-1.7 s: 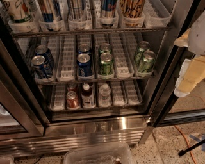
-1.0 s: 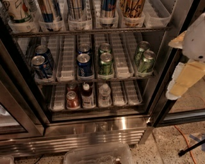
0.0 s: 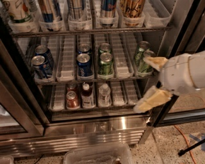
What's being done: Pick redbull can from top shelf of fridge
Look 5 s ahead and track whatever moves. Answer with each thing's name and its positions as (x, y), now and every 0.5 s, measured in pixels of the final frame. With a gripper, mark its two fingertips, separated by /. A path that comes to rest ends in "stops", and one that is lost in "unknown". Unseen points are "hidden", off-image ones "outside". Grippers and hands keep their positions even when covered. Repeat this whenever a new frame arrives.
robot gripper with yellow fingers: (135, 110)/(144, 59) (118, 113)/(131, 62) (102, 111)/(121, 61) (95, 107)/(119, 60) (90, 102)/(119, 58) (86, 97)/(121, 55) (84, 90)/(123, 50) (82, 82)/(125, 45) (81, 74)/(127, 42) (82, 69)/(131, 43) (86, 67)/(137, 44)

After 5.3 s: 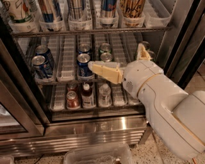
robot gripper with yellow fingers: (89, 65)/(140, 45) (90, 62)/(142, 41) (92, 59)/(143, 38) (89, 56)/(141, 35) (86, 54)/(137, 33) (85, 51)/(136, 31) (87, 51)/(137, 30) (86, 54)/(134, 31) (88, 54)/(135, 29) (89, 53)/(136, 28) (90, 51)/(136, 25)

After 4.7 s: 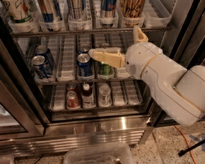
robot gripper with yellow fingers: (90, 53)/(136, 27) (91, 50)/(136, 25) (93, 45)/(138, 19) (95, 40)/(140, 15) (99, 36)/(133, 16) (103, 31)/(126, 17) (103, 30)/(126, 17) (103, 29)/(127, 15) (102, 27)/(128, 13) (102, 25)/(126, 10) (101, 22)/(124, 8)

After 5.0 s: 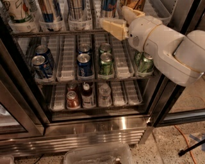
blue and silver Red Bull can: (108, 11) (108, 11) (108, 11) (108, 11) (108, 11) (107, 11) (107, 11) (107, 11) (107, 10) (107, 5) (107, 1)
robot gripper with yellow fingers: (101, 22)/(124, 8) (99, 18)/(121, 5) (98, 16)/(119, 3) (97, 14)/(118, 1) (94, 12)/(118, 1) (97, 10)/(116, 1) (96, 10)/(116, 1) (96, 10)/(116, 1) (96, 9)/(115, 0) (97, 5)/(116, 0) (98, 2)/(116, 0)

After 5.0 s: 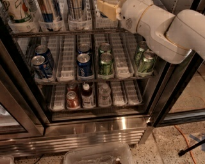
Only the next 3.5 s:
blue and silver Red Bull can: (107, 1) (107, 2) (105, 3) (104, 6) (102, 10) (101, 15) (102, 26) (104, 40)
robot gripper with yellow fingers: (98, 2)/(116, 0) (97, 3)/(116, 0) (94, 4)/(114, 0) (92, 7)/(113, 0) (90, 12)/(111, 1) (89, 20)/(111, 5) (90, 34)/(111, 19) (94, 50)/(114, 34)

